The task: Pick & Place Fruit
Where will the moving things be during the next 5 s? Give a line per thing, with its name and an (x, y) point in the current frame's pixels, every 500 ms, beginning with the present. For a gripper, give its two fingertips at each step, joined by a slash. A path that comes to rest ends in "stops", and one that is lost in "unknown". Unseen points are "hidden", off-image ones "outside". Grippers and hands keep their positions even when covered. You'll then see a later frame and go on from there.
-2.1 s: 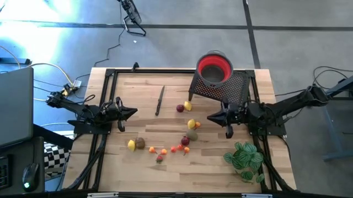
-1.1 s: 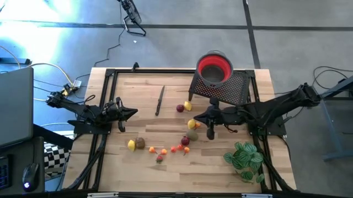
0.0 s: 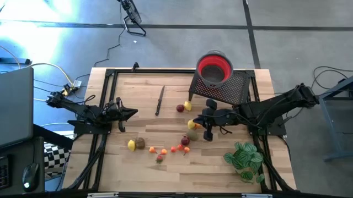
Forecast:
robot's right gripper: (194, 121)/(194, 121) (195, 127)/(196, 117) (194, 129)/(196, 118) (190, 136)/(192, 126) (190, 139)/(192, 129) (190, 139)/(192, 129) stops

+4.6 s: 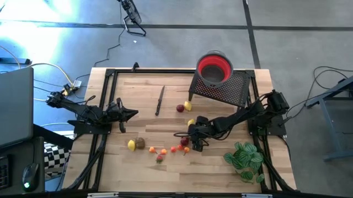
brown-green kiwi: (192, 135) (192, 134) (192, 132) (195, 120) (200, 103) (204, 85) (207, 70) (208, 69) (209, 69) (210, 69) (212, 68)
robot's right gripper: (190, 140)/(192, 132) (191, 140)/(192, 132) (191, 137)/(193, 130) (193, 126)/(195, 118) (200, 102)/(204, 94) (202, 85)/(207, 78) (205, 72)/(211, 67) (204, 70)/(209, 66) (206, 72)/(211, 67) (207, 72)/(213, 67) (211, 69)/(217, 66)

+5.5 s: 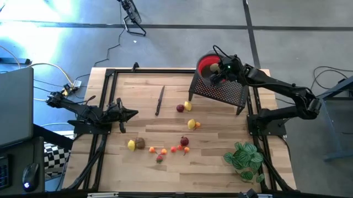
brown-green kiwi: (215, 68) (210, 71) (207, 74) stops
robot's right gripper: (212, 72)/(218, 68) (211, 72)/(219, 67) (209, 71)/(216, 65) (212, 74)/(217, 67) (215, 95)/(214, 86) (206, 118)/(205, 109) (199, 140)/(198, 131) (193, 147)/(194, 139) (190, 143)/(192, 135) (189, 140)/(192, 132) (188, 139)/(191, 130)

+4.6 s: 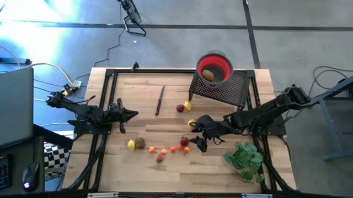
robot's right gripper: (189, 140)/(192, 132) (189, 139)/(191, 130) (190, 136)/(193, 126) (194, 131)/(198, 122) (193, 132)/(197, 124) (195, 130)/(199, 122) (194, 130)/(199, 122) (198, 132)/(202, 124) (198, 132)/(202, 123) (197, 128)/(199, 120) (196, 129)/(198, 120)

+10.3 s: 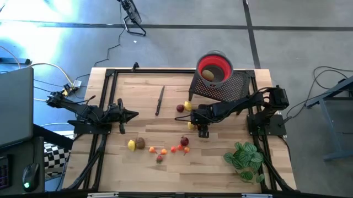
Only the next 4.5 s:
orange cherry: (197, 125) (197, 125) (197, 125) (196, 115) (198, 103) (202, 91) (206, 80) (209, 68) stops
robot's right gripper: (197, 127)/(198, 122) (197, 127)/(198, 123) (197, 128)/(197, 125) (194, 120)/(195, 117) (199, 105)/(199, 101) (202, 97)/(203, 93) (206, 79)/(208, 76) (209, 68)/(212, 66) stops

